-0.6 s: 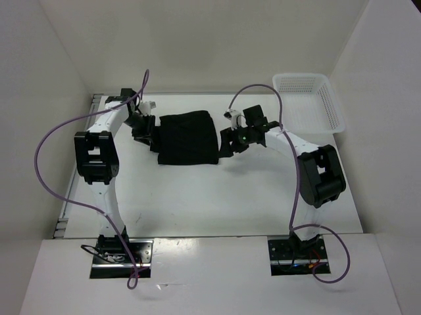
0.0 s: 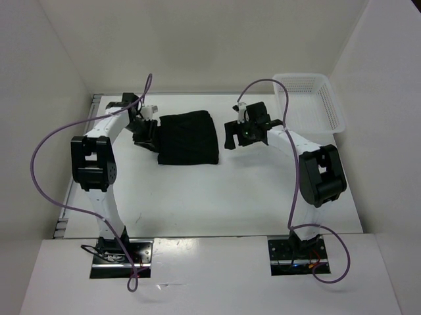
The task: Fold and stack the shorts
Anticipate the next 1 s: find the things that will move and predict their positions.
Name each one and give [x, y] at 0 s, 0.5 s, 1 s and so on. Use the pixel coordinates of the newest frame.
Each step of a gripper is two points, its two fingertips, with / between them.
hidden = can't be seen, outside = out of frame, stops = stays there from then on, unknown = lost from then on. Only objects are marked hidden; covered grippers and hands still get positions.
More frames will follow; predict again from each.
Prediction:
robot's left gripper: [151, 148]/[158, 148] [91, 146]/[107, 142] [88, 149]/[109, 143]
robot's right gripper: [225, 146]/[241, 141] [266, 117]/[288, 112] [283, 125]/[307, 122]

